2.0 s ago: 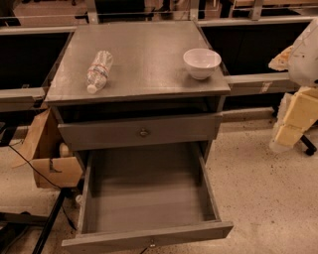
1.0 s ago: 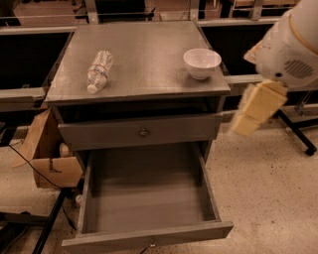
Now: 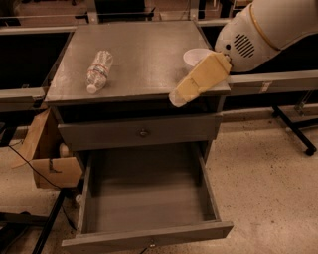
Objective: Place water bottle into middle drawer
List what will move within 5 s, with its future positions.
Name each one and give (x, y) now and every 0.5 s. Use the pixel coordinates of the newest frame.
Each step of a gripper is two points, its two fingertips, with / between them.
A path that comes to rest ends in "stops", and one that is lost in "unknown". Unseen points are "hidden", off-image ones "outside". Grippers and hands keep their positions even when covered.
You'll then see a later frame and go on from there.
white robot gripper with yellow fingers: (175, 102)/(219, 52) (156, 88)/(207, 54) (138, 75)/(195, 56) (115, 62)/(179, 58) (81, 52)/(153, 58) (80, 52)/(151, 59) (77, 53)/(148, 59) (66, 57)/(133, 62) (60, 65)/(123, 69) (60, 73)/(120, 78) (63, 77)/(120, 81)

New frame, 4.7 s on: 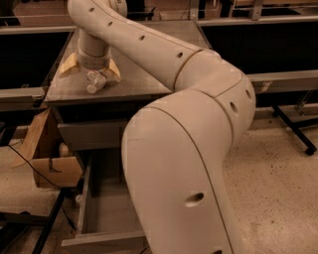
clear plastic water bottle: (100, 71) (100, 71) (96, 72) (95, 70) (106, 66) (117, 66) (124, 68) (124, 70) (123, 73) (131, 110) (140, 144)
white robot gripper with yellow fingers: (61, 75)/(119, 80) (64, 78)/(120, 81) (71, 79)/(112, 80) (80, 78)/(105, 79) (93, 76)/(118, 75) (107, 77)/(132, 72) (119, 83)/(144, 74) (120, 84)/(144, 75) (119, 88)/(142, 78) (129, 126)/(145, 113) (139, 158)/(152, 145)

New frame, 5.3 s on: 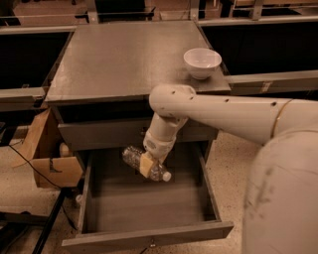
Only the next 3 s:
clear plastic water bottle: (146, 164) (148, 169) (151, 173) (154, 179) (154, 183) (154, 188) (155, 193)
white robot gripper with yellow fingers: (145, 175)/(156, 163) (147, 180)/(158, 168) (151, 185)/(161, 173) (155, 190)/(165, 179) (156, 194)/(165, 183) (156, 199)/(165, 188) (158, 205)/(166, 194)

